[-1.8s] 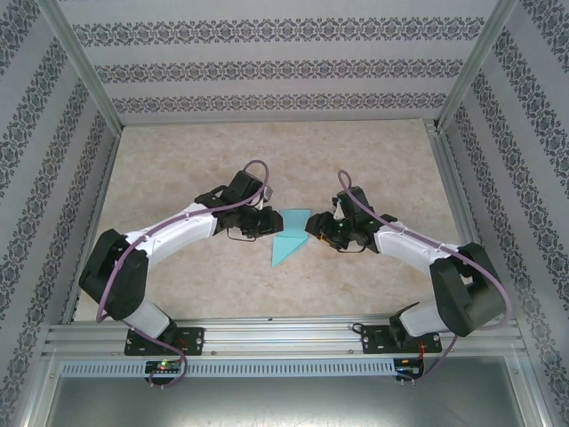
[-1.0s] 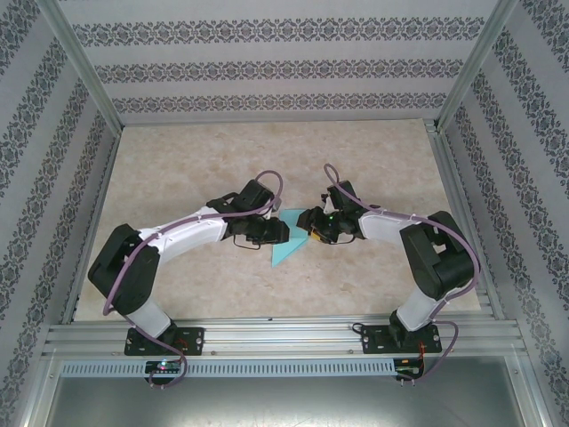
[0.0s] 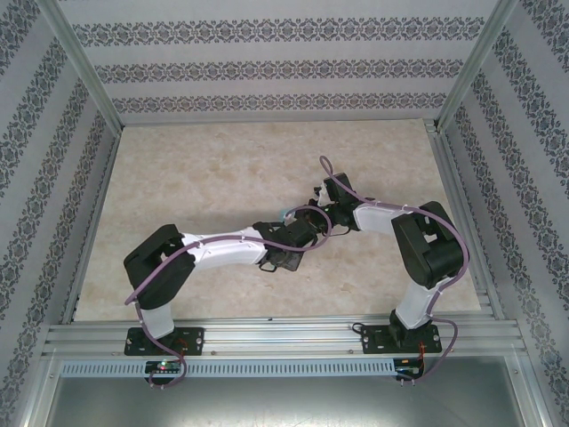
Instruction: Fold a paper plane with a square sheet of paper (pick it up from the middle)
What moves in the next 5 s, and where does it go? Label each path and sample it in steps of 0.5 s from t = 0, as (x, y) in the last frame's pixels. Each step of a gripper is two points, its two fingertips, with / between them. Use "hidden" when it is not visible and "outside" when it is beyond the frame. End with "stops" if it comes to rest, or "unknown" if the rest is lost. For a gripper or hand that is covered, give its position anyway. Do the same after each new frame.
robot's left gripper: (277, 251)/(293, 258) (273, 247)/(287, 254) stops
robot's right gripper: (294, 221)/(297, 224) (294, 221)/(297, 224) (293, 219)/(296, 221) (293, 219)/(296, 221) (293, 219)/(297, 222) (308, 203)/(316, 210) (309, 221)/(315, 226) (292, 231)/(294, 233) (288, 230)/(290, 232) stops

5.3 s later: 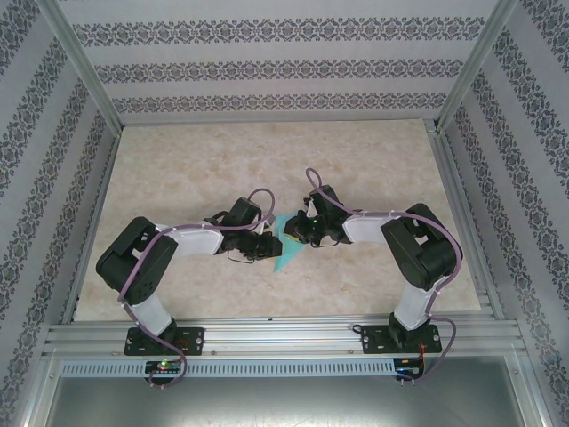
robot's left gripper: (278, 254)/(283, 253) (279, 257)/(281, 257) (282, 257)/(282, 257) (281, 257)/(282, 257) (280, 257)/(283, 255) (278, 253)/(281, 252) (279, 258)/(279, 258) (279, 258)/(280, 258) (262, 258)/(269, 255) (276, 253)/(283, 250) (279, 256)/(284, 254)

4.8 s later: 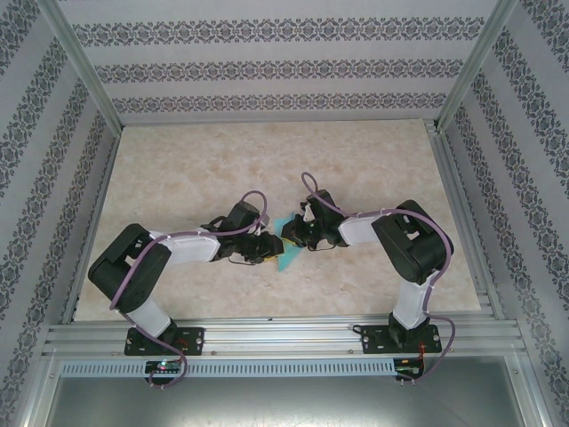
robot's left gripper: (278, 255)/(284, 252) (281, 255)/(283, 254) (284, 258)/(286, 257) (284, 261)/(286, 260) (257, 255)/(263, 252) (269, 245)/(274, 242) (280, 249)/(285, 245) (278, 261)/(282, 258) (280, 266)/(284, 264) (282, 260)/(286, 258) (284, 254)/(289, 250)

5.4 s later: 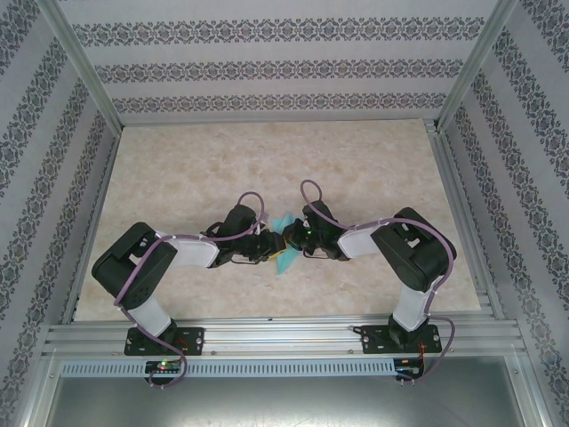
robot's left gripper: (283, 250)/(287, 247) (286, 258)/(290, 255) (287, 271)/(290, 270) (287, 274)/(289, 273) (279, 283)/(280, 283) (255, 278)/(259, 277) (276, 254)/(279, 252) (277, 257)/(279, 255) (279, 258)/(281, 257) (282, 257)/(284, 257) (273, 255)/(277, 254)
robot's right gripper: (283, 238)/(284, 238) (283, 238)/(284, 238) (283, 238)/(284, 238) (283, 239)/(284, 239) (282, 241)/(283, 241) (284, 241)/(285, 242) (286, 243)/(287, 244) (286, 243)/(287, 244) (292, 241)/(295, 243) (288, 243)/(289, 244) (286, 244)/(287, 245)

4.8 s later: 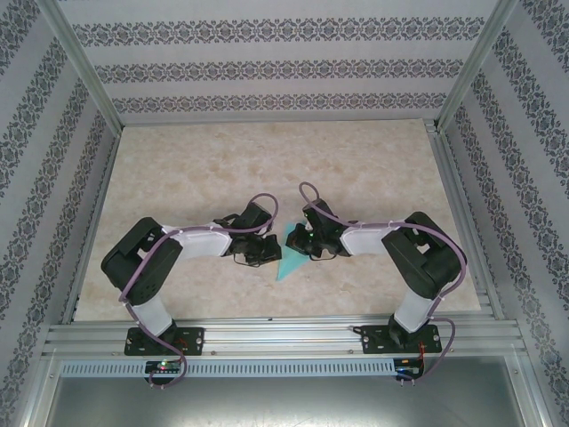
robot's right gripper: (289, 245)/(290, 245) (285, 243)/(286, 244) (285, 242)/(286, 243) (285, 242)/(286, 243) (291, 241)/(292, 242) (287, 242)/(288, 243) (298, 234)/(299, 235) (315, 226)/(317, 227) (311, 219)/(312, 220) (298, 232)/(299, 233) (298, 233)/(299, 233)

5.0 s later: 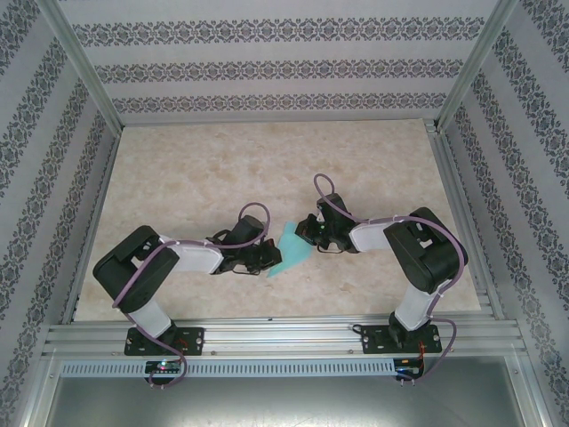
robot's left gripper: (280, 262)/(280, 262) (274, 270)/(275, 270) (267, 277)/(269, 277) (254, 288)/(256, 288) (276, 260)/(280, 260) (286, 260)/(290, 259) (274, 275)/(277, 275) (260, 279)/(264, 278) (279, 264)/(282, 263) stops
robot's right gripper: (298, 233)/(299, 233) (298, 233)/(298, 233) (298, 233)/(299, 234) (299, 233)/(300, 234) (299, 233)/(300, 233) (299, 233)/(299, 233) (299, 233)/(299, 234) (299, 233)/(299, 233) (298, 233)/(300, 233) (299, 231)/(301, 232) (288, 247)/(289, 247)

